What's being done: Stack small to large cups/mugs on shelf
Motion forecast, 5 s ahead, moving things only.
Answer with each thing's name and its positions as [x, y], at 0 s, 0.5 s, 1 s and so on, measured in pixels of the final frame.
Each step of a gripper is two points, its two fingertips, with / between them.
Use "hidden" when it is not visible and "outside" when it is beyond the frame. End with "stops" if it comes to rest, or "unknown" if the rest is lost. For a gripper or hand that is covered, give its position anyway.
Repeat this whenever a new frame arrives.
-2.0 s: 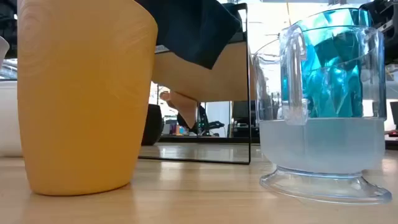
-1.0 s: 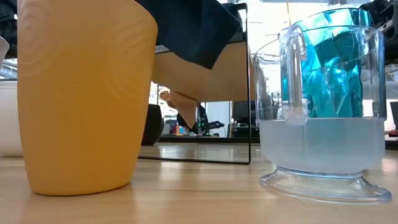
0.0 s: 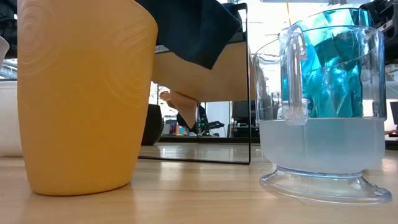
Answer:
right gripper: [308, 65]/[323, 65] [308, 65]/[323, 65] [307, 64]/[322, 64] [308, 65]/[323, 65] [310, 65]/[325, 65] [305, 53]/[320, 53] [316, 2]/[330, 10] [277, 23]/[292, 26] [276, 29]/[291, 31] [274, 23]/[289, 25] outside

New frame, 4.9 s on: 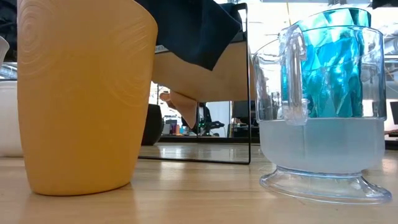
tan cloth: [185, 101] [185, 101] [185, 101] [185, 101] [185, 102] [186, 103] [186, 105] [197, 88] [244, 44] [259, 38] [267, 36]
right gripper: outside [261, 8]/[288, 26] [233, 45]/[255, 45] [230, 65]/[260, 63] [230, 70]/[261, 67] [232, 76]/[256, 73] [235, 77]/[246, 77] [253, 44]/[259, 44] outside outside outside

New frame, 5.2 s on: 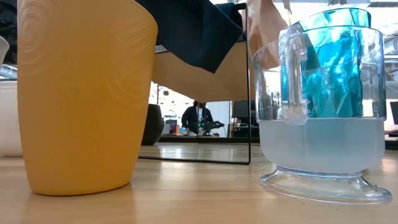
tan cloth: [269, 37] [285, 40] [300, 44] [308, 56] [316, 82] [323, 107] [331, 122] stops
right gripper: outside outside outside outside [311, 26]/[318, 24] [318, 60]/[325, 59] [325, 87]/[331, 86] [326, 102]/[332, 101] [326, 105]/[332, 103] [326, 105]/[332, 103] [322, 95]/[328, 94]

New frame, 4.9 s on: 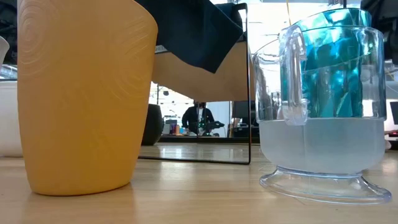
tan cloth: [333, 126] [327, 121] [317, 114] [315, 118] [318, 128] [323, 138] stops
right gripper: [326, 100]/[332, 98] [308, 77]/[314, 76] [302, 70]/[308, 68] [306, 75]/[312, 73] [305, 83]/[321, 82] [305, 68]/[342, 70] [320, 28]/[354, 30] outside outside [239, 34]/[267, 32] [224, 54]/[255, 56]

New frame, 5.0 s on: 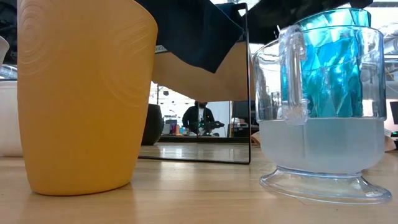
dark navy cloth: [190, 28] [190, 28] [190, 28] [194, 29] [212, 32] [250, 28] [282, 38] [296, 49] [308, 53] [323, 78] [321, 98]
right gripper: [224, 54]/[255, 56] [224, 62]/[253, 64] [228, 66]/[245, 66] [236, 56]/[242, 56] [247, 17]/[253, 17] outside outside outside outside outside [287, 22]/[295, 30]

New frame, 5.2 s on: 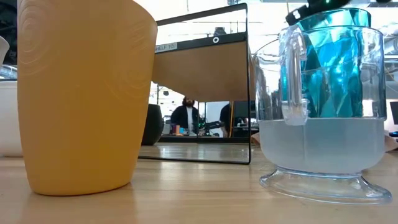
dark navy cloth: [320, 106] [317, 115] [316, 120] [317, 124] [317, 124] [316, 122] [317, 127] stops
right gripper: [287, 22]/[295, 30] [293, 58]/[300, 60] [296, 77]/[302, 78] [296, 91]/[303, 92] [297, 95]/[303, 96] [296, 84]/[304, 85] [300, 68]/[330, 71] [312, 57]/[343, 59] [314, 53]/[345, 56] [327, 38]/[353, 40] [336, 26]/[359, 28]

